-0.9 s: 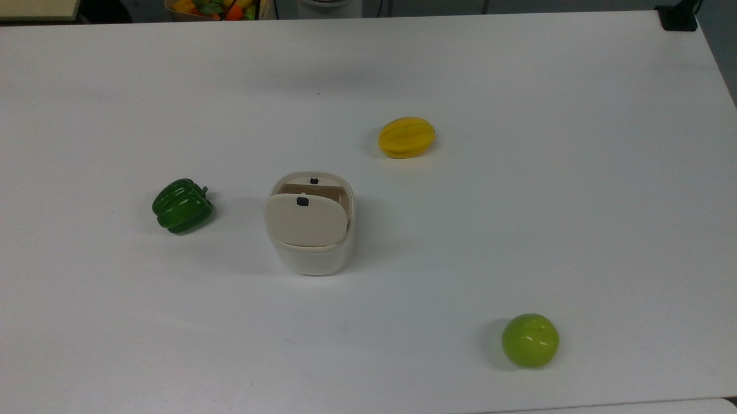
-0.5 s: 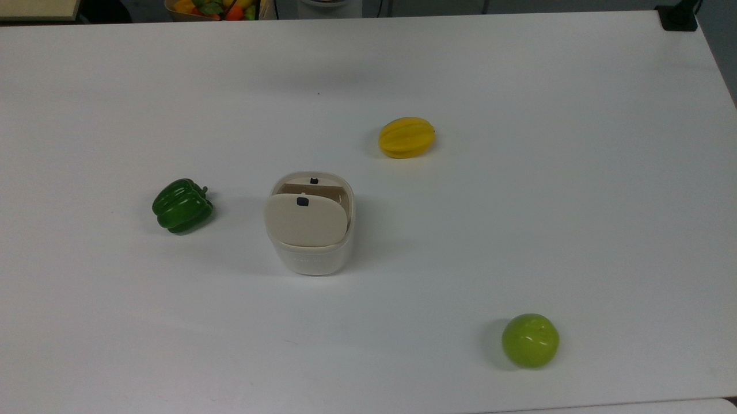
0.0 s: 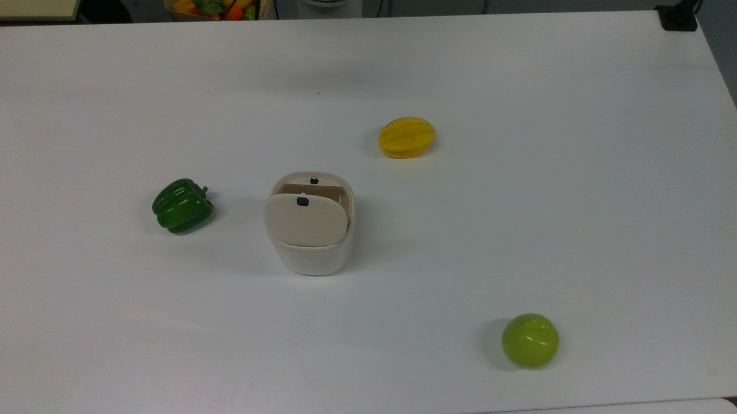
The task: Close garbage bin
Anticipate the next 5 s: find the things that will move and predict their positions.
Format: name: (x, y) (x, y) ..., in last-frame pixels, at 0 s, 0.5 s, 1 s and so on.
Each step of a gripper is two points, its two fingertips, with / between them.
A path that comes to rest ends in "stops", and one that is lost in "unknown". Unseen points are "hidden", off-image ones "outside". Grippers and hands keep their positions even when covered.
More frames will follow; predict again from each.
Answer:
gripper: outside outside outside (219, 1)/(245, 2) (233, 4)/(234, 4) (220, 43)/(221, 43) (227, 81)/(227, 81) (223, 129)/(224, 129) (212, 139)/(213, 139) (212, 183)/(213, 183) (231, 192)/(232, 192)

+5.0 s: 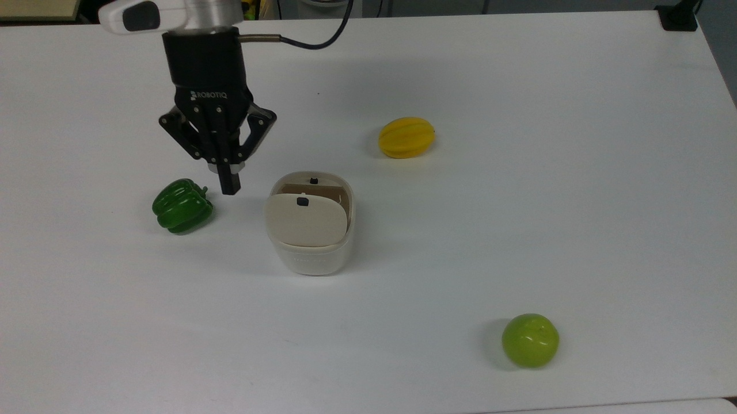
gripper: (231, 192)/(232, 192) (262, 212)/(262, 212) (277, 220)/(277, 220) (295, 209)/(296, 209) (302, 200)/(303, 199) (304, 199)/(304, 199) (306, 205)/(307, 205) (306, 205)/(306, 205) (289, 173)/(290, 173) (278, 101)/(279, 101) (246, 30)/(268, 29)

